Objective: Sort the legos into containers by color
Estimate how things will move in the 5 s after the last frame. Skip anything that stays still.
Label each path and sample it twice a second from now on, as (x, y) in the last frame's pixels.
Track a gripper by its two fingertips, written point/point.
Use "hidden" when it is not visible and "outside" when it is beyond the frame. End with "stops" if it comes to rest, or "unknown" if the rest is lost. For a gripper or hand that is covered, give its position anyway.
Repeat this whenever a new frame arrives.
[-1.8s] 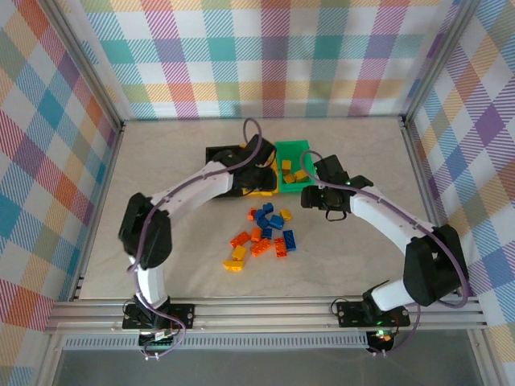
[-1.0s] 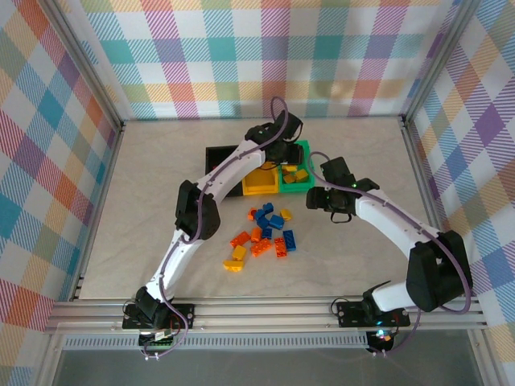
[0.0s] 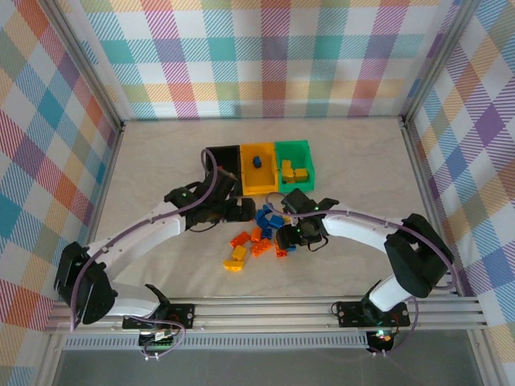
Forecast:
long blue brick: (289, 240) (288, 233) (288, 227) (287, 221) (263, 176) (262, 172) stops
robot's left gripper: (221, 212)/(250, 210) (210, 222)/(238, 217) (206, 223)/(235, 218) (201, 226)/(229, 220) (196, 229)/(224, 223) (196, 231)/(224, 225) (213, 244)/(240, 245) (222, 253)/(246, 261) (231, 234)/(250, 240) (230, 239)/(244, 243) (230, 231)/(239, 232)
robot's right gripper: (283, 243)/(302, 238) (284, 238)/(301, 235) (292, 237)/(306, 235) (282, 219)/(290, 218) (258, 172)/(266, 171) (254, 161)/(270, 159) (272, 187)/(290, 185) (283, 202)/(302, 201) (288, 204)/(306, 203) (290, 203)/(308, 202) (291, 202)/(310, 201)

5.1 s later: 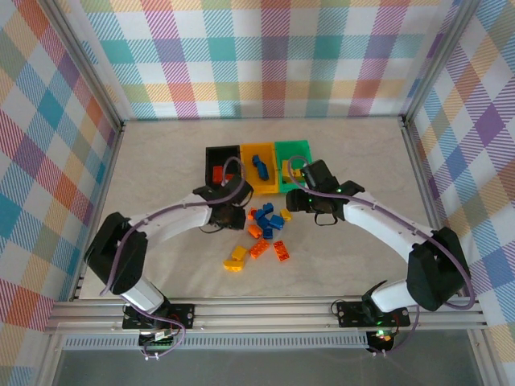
small yellow brick: (286, 215) (286, 215) (286, 215) (287, 215) (288, 216) (289, 216) (295, 212) (297, 182) (291, 164) hidden (296, 163)
robot's left gripper: (229, 220)/(237, 221) (219, 169)/(227, 168) (216, 171)/(241, 168) (211, 215)/(240, 213) (201, 232)/(229, 227) (200, 233)/(228, 228) (200, 232)/(228, 228) (200, 233)/(228, 229) (199, 237)/(228, 234) (207, 246)/(235, 247) (236, 227)/(260, 233)
robot's right gripper: (292, 201)/(310, 201) (292, 204)/(311, 204) (290, 223)/(309, 221) (282, 223)/(299, 221) (280, 210)/(291, 209) (285, 211)/(292, 210) (295, 208)/(297, 208) (298, 163)/(300, 163) (291, 154)/(301, 154) (292, 172)/(309, 172) (299, 190)/(315, 191)

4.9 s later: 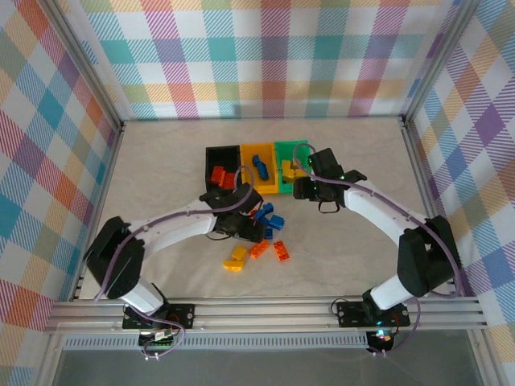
long orange brick: (281, 251) (281, 251) (281, 251) (281, 251) (281, 251) (281, 251) hidden hidden (224, 178) (220, 175) (217, 172)
robot's left gripper: (233, 229)/(257, 235) (246, 227)/(262, 233) (243, 227)/(254, 231) (212, 178)/(224, 176) (211, 170)/(233, 166) (214, 188)/(242, 184) (198, 214)/(226, 209) (190, 225)/(219, 219) (184, 230)/(213, 224) (184, 231)/(213, 226) (207, 225)/(236, 225)
robot's right gripper: (298, 190)/(314, 191) (303, 189)/(319, 190) (304, 188)/(321, 189) (304, 189)/(320, 190) (298, 202)/(315, 203) (274, 246)/(290, 241) (280, 254)/(289, 251) (259, 226)/(266, 223) (224, 179)/(230, 177) (214, 171)/(227, 166) (245, 185)/(261, 180)

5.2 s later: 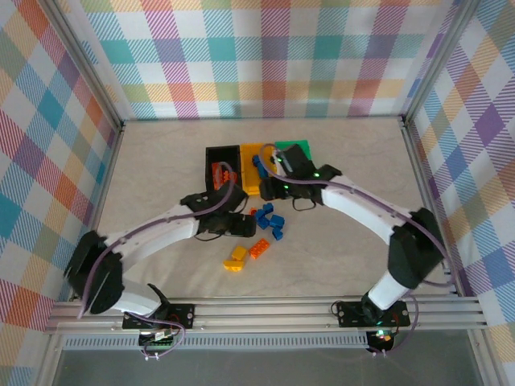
small blue brick: (277, 233) hidden hidden hidden hidden hidden (256, 172) (256, 172) hidden hidden hidden
blue brick: (277, 221) hidden hidden hidden (277, 221) (276, 222) (275, 223) (278, 224) hidden (258, 178) (258, 178)
robot's left gripper: (226, 226)/(250, 228) (266, 228)/(284, 233) (273, 233)/(284, 237) (272, 224)/(281, 227) (257, 164)/(265, 164) (250, 169)/(276, 171) (225, 216)/(254, 216) (214, 225)/(242, 222) (213, 225)/(241, 222) (207, 226)/(235, 223) (220, 225)/(244, 224)
robot's right gripper: (263, 191)/(280, 187) (295, 201)/(312, 201) (305, 199)/(322, 200) (304, 199)/(321, 200) (299, 204)/(316, 204) (280, 229)/(297, 227) (267, 220)/(283, 215) (271, 220)/(281, 216) (269, 201)/(279, 198) (254, 169)/(265, 168) (260, 177)/(276, 175)

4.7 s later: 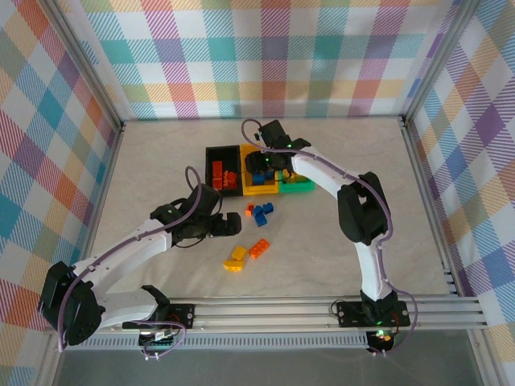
blue brick: (261, 220) hidden hidden hidden hidden (258, 179) hidden (256, 179) stops
small blue brick: (268, 207) (268, 207) (268, 207) (268, 207) (268, 207) (268, 207) (268, 207) hidden hidden (259, 171) (259, 167)
robot's left gripper: (207, 227)/(235, 224) (240, 223)/(262, 224) (251, 221)/(269, 223) (255, 221)/(265, 223) (257, 175)/(267, 174) (253, 171)/(272, 171) (231, 199)/(259, 199) (206, 229)/(234, 225) (202, 229)/(230, 224) (201, 231)/(230, 227) (217, 229)/(244, 229)
robot's right gripper: (250, 166)/(265, 164) (273, 189)/(290, 187) (291, 197)/(308, 196) (292, 195)/(309, 194) (291, 197)/(307, 197) (287, 209)/(303, 209) (271, 224)/(286, 221) (262, 210)/(276, 207) (267, 209)/(275, 207) (257, 167)/(267, 166) (264, 176)/(280, 175)

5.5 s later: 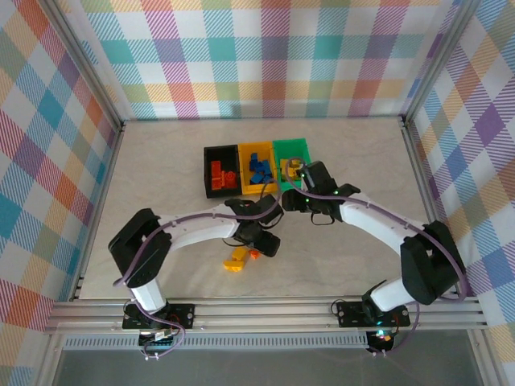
long orange brick: (259, 249) (259, 251) (227, 196) (219, 170) hidden (215, 167) stops
robot's left gripper: (250, 239)/(270, 249) (256, 247)/(263, 252) (220, 191)/(229, 191) (216, 162)/(226, 160) (216, 182)/(242, 180) (226, 255)/(250, 263) (231, 253)/(245, 258) (239, 249)/(246, 252) stops
robot's right gripper: (286, 201)/(302, 200) (292, 195)/(308, 196) (291, 194)/(307, 195) (290, 198)/(306, 198) (290, 198)/(307, 198) (290, 198)/(307, 198) (291, 200)/(308, 200) (304, 190)/(321, 193) (306, 165)/(320, 168) (309, 167)/(313, 167) (310, 175)/(313, 175)

